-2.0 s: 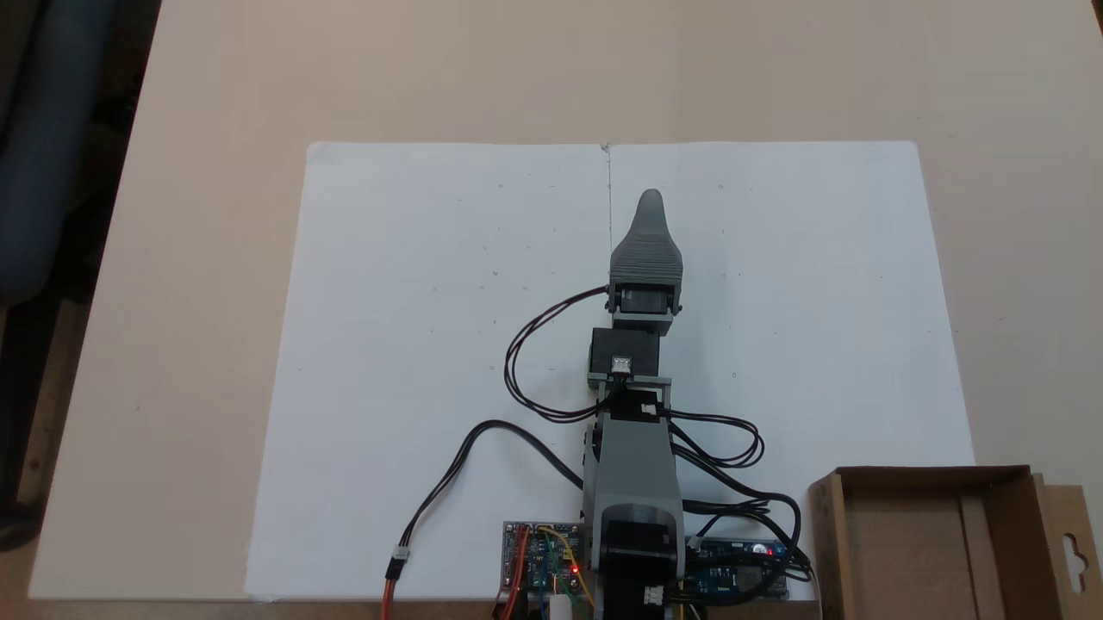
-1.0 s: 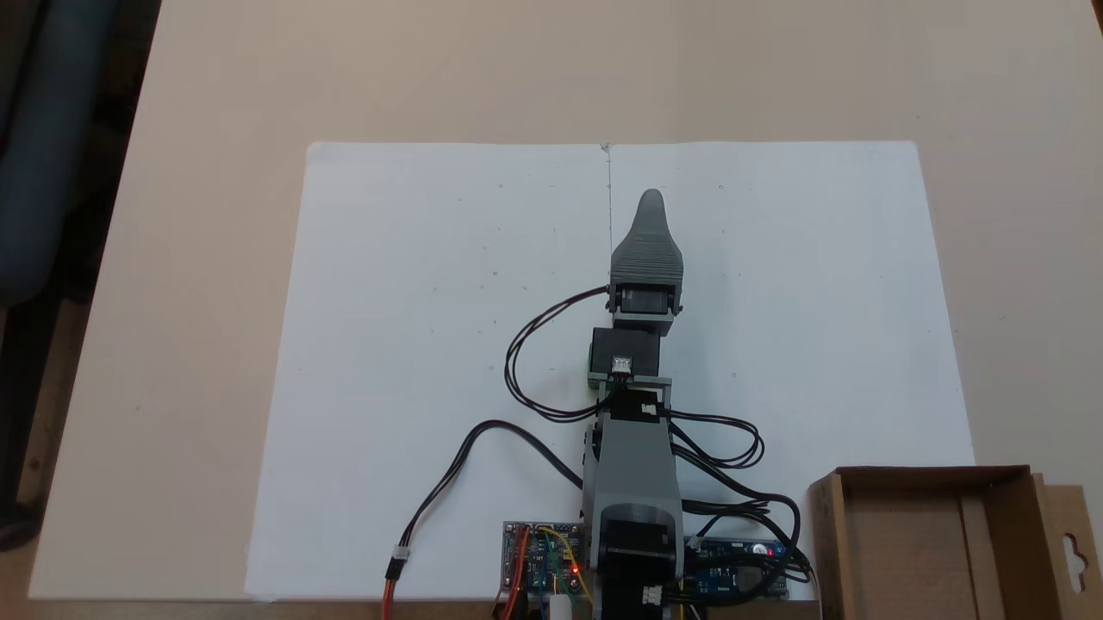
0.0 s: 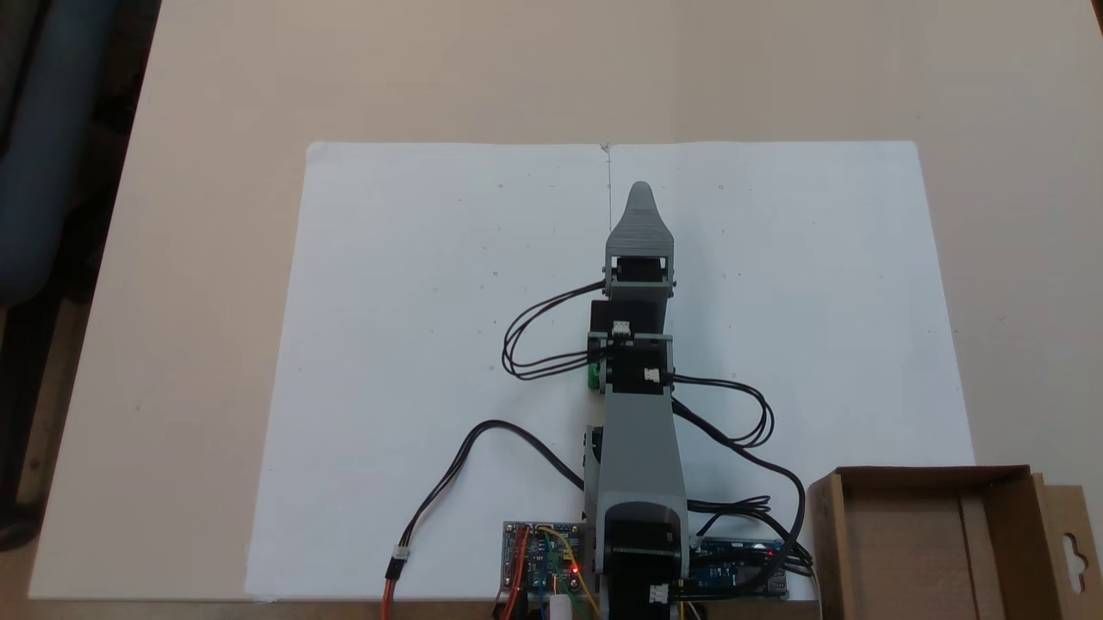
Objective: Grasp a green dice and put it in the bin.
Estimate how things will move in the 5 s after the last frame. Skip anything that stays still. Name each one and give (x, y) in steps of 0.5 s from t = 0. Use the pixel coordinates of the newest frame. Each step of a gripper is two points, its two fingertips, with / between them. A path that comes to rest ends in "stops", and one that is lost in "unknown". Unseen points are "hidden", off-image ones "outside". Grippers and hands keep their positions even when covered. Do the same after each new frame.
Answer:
gripper: (639, 153)/(634, 197) (641, 127)/(636, 181) (641, 127)/(635, 188) (638, 175)/(633, 242) (637, 220)/(630, 287) (636, 251)/(627, 316) (621, 269)/(616, 332) (618, 275)/(613, 337) (615, 273)/(611, 334) (611, 282)/(607, 341) (609, 288)/(605, 346)

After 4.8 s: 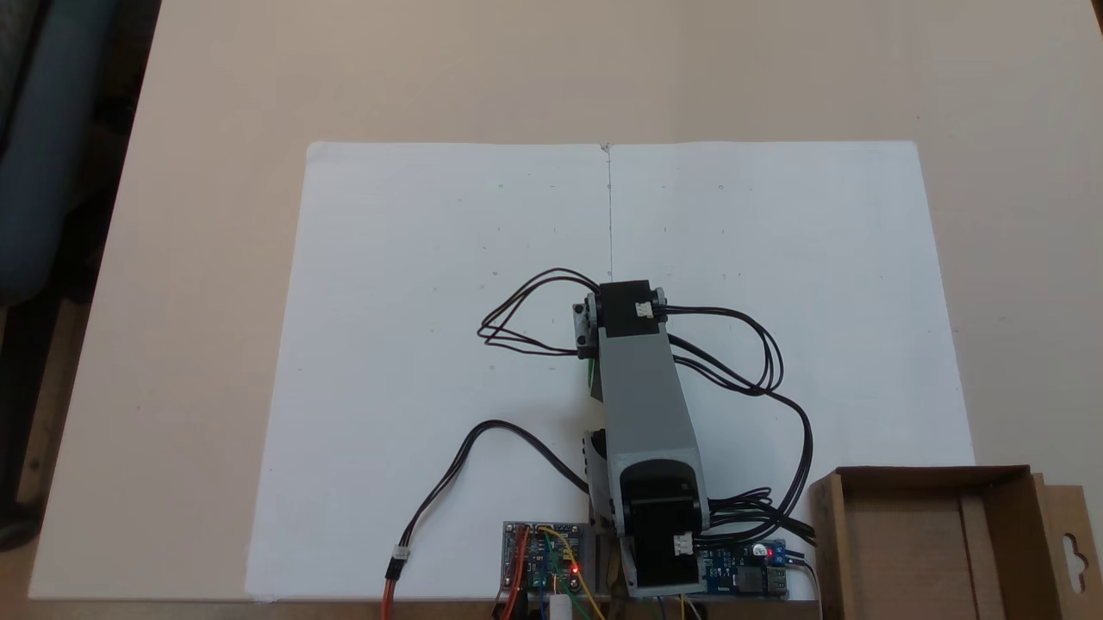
gripper: (609, 283)/(606, 341) (609, 292)/(605, 349) (608, 297)/(604, 352) (604, 300)/(602, 351) (605, 303)/(602, 348) (609, 306)/(605, 349) (609, 315)/(606, 344) (621, 286)/(616, 315) (769, 137)/(752, 169) (1025, 386)/(983, 400) (1034, 539)/(989, 543)

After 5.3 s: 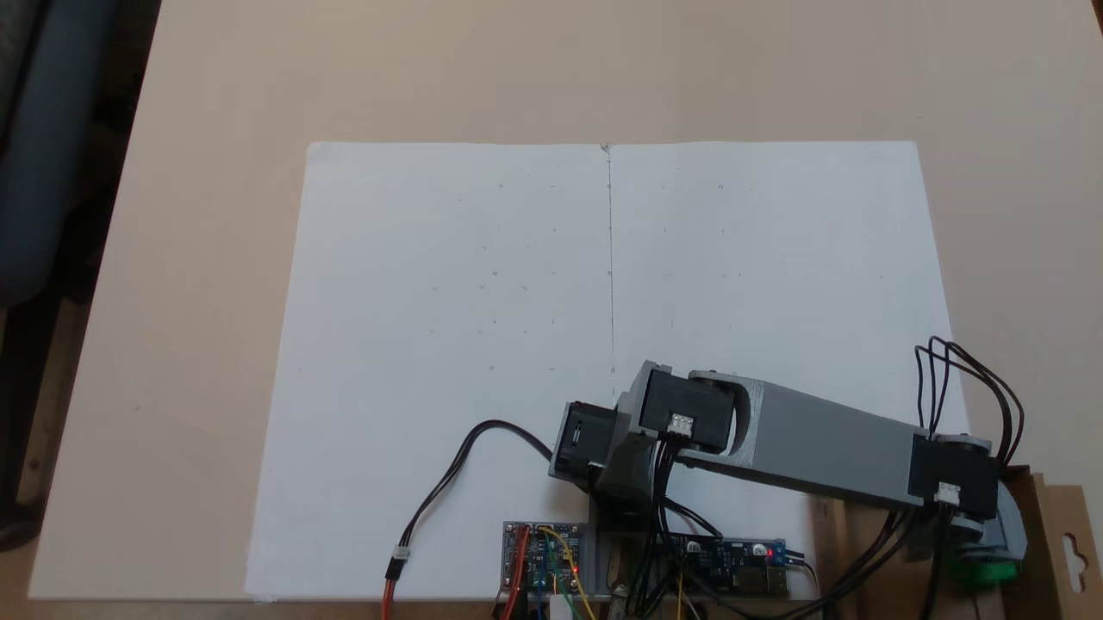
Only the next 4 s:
green dice: (984, 556) (934, 553) stops
gripper: (1083, 528)/(1003, 537) (1019, 195)/(951, 245) (710, 12)/(694, 83) (667, 41)/(657, 107) (653, 78)/(645, 127) (636, 135)/(629, 169) (638, 165)/(631, 178) (640, 201)/(633, 201) (640, 201)/(633, 201)

